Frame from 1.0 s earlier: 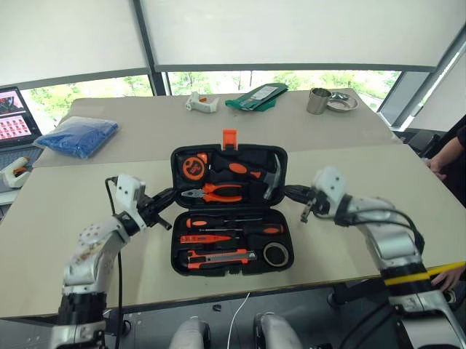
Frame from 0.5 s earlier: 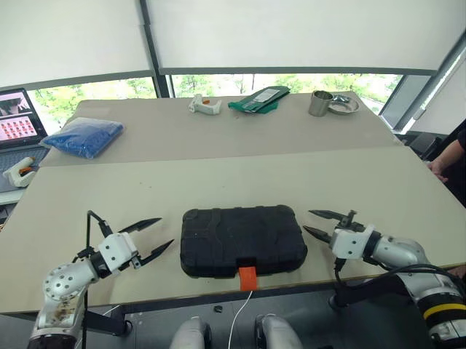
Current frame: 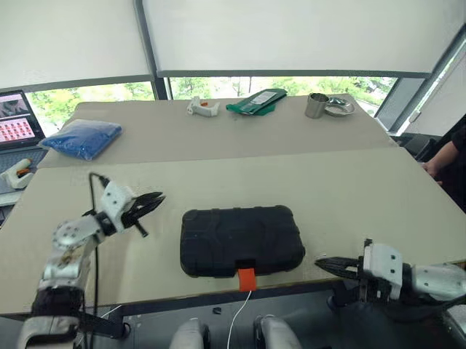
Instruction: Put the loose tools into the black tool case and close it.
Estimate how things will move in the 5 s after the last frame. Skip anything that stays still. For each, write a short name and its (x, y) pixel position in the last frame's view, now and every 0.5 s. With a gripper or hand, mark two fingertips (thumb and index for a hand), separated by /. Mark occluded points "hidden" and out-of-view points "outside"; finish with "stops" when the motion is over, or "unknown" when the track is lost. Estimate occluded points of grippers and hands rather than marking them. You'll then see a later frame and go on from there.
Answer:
black tool case with orange latch: (242, 241) (241, 238) (229, 216) (229, 216) (229, 216) (229, 216) (227, 216) (224, 216) stops
left gripper: (163, 193)/(166, 196) (189, 206)/(191, 209) (181, 204)/(183, 207) (225, 206)/(226, 208) (233, 212)/(233, 215) (232, 213)/(232, 216) (232, 213)/(233, 216) (234, 213)/(235, 215) (234, 213)/(235, 216) (232, 213)/(232, 215) (226, 207)/(229, 217)
right gripper: (315, 260)/(314, 263) (275, 268)/(274, 270) (273, 213)/(272, 216) (275, 220)/(275, 223) (258, 235)/(257, 237) (255, 237)/(254, 239) (252, 233)/(251, 236) (248, 227)/(247, 230) (251, 225)/(250, 228) (248, 229)/(247, 231) (256, 228)/(253, 233)
human hand on the right: outside (428, 284)/(440, 289) (445, 273)/(451, 278) (447, 272)/(452, 277) (447, 275)/(452, 279) (445, 274)/(450, 279) (445, 274)/(450, 278) (446, 273)/(451, 277) stops

